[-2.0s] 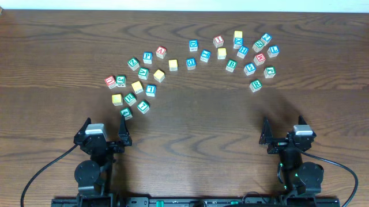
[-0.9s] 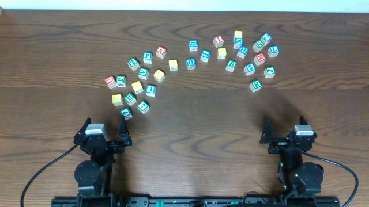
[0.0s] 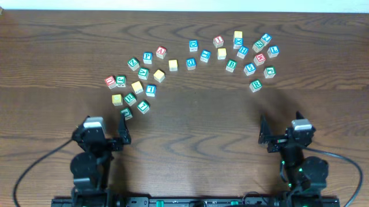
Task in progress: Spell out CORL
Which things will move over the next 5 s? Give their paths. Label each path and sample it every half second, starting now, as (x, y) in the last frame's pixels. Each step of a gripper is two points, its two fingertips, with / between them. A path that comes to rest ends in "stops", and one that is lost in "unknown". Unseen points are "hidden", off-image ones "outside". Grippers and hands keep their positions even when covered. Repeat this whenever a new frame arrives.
robot's left gripper: (88, 115)/(120, 113) (84, 90)/(119, 90) (90, 73)/(122, 73) stops
robot's right gripper: (263, 115)/(295, 111) (266, 89)/(299, 83) (254, 58)/(285, 53) (223, 39)/(249, 33) (215, 46)/(235, 44) (207, 53)/(223, 52) (212, 49)/(226, 49) (216, 48)/(228, 49) (219, 51)/(225, 52) (220, 52)/(225, 52) (219, 48)/(224, 48)

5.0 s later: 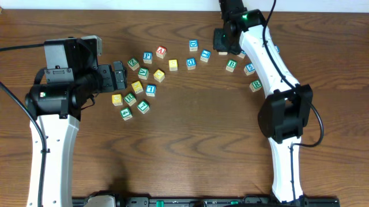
yellow letter C block: (223, 49) (196, 71) (187, 89) (186, 92) (186, 94) (186, 94) (184, 92) stops
robot's right gripper: (219, 48)/(224, 48) (192, 70)/(198, 69) (184, 87)/(189, 87) (184, 90)/(189, 90) (183, 92)/(188, 91) (180, 91)/(192, 91) (182, 91)/(188, 91) (180, 88)/(187, 88) (177, 87)/(191, 87) (187, 61)/(202, 61) (185, 61)/(201, 60)

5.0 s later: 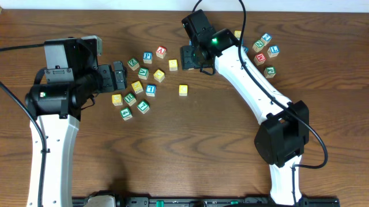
robot's left gripper: (92, 72)/(124, 72) (92, 72)/(124, 72) (92, 72)/(124, 72) (94, 78)/(125, 77) (101, 65)/(130, 62) (128, 62)/(149, 56) (143, 71)/(162, 64) (149, 76)/(165, 69) (151, 74)/(165, 68) (154, 77)/(163, 72) (155, 77)/(162, 73)
robot's right gripper: (185, 61)/(201, 60) (174, 58)/(187, 54) (163, 54)/(180, 47) (209, 50)/(230, 48) (243, 44)/(265, 45) (243, 47)/(266, 48) (243, 51)/(266, 52) (243, 52)/(266, 54) stops

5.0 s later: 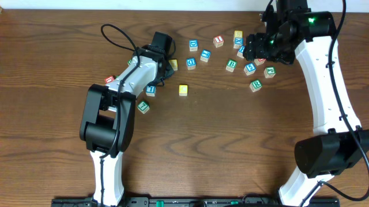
robot's left gripper: (155, 77)/(162, 73) (153, 74)/(160, 71) (177, 78)/(186, 77) (193, 89)/(201, 90) (193, 85)/(201, 87) (191, 85)/(199, 86) (188, 87)/(200, 88) (188, 86)/(200, 88) (170, 67)/(184, 67) (128, 77)/(141, 74) (125, 94)/(137, 89)
robot's right gripper: (244, 54)/(268, 55) (244, 53)/(269, 54) (244, 51)/(270, 51) (248, 50)/(274, 50) (263, 48)/(290, 51) (263, 50)/(290, 53) (263, 50)/(290, 53) (263, 50)/(290, 53) (263, 50)/(290, 53) (260, 51)/(286, 53) (258, 51)/(285, 53)

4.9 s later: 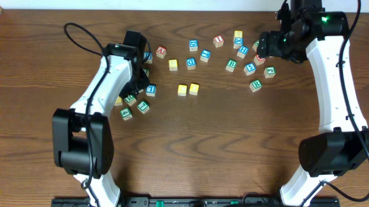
robot's left gripper: (124, 93)/(136, 88) (125, 95)/(137, 90) (125, 95)/(137, 90) (126, 94)/(137, 89) (127, 94)/(138, 88) (122, 95)/(133, 90) (122, 102)/(133, 96) (123, 100)/(134, 94) (124, 100)/(134, 94) (124, 101)/(134, 94) (126, 101)/(133, 96)

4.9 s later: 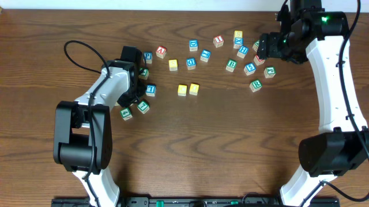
robot's left gripper: (126, 101)/(134, 96) (127, 100)/(133, 97) (124, 88)/(130, 84) (163, 79)/(170, 77) (195, 83)/(202, 83) (202, 85)/(209, 86) (201, 88)/(208, 89) (201, 89)/(208, 90) (200, 88)/(210, 90) (173, 70)/(186, 70) (113, 78)/(131, 73)
robot's right gripper: (258, 53)/(285, 55) (258, 53)/(285, 55) (258, 53)/(285, 55) (260, 53)/(289, 55) (260, 56)/(290, 58) (260, 58)/(291, 60) (260, 58)/(291, 60) (260, 58)/(291, 60) (260, 58)/(291, 60) (260, 55)/(291, 58) (278, 38)/(308, 42)

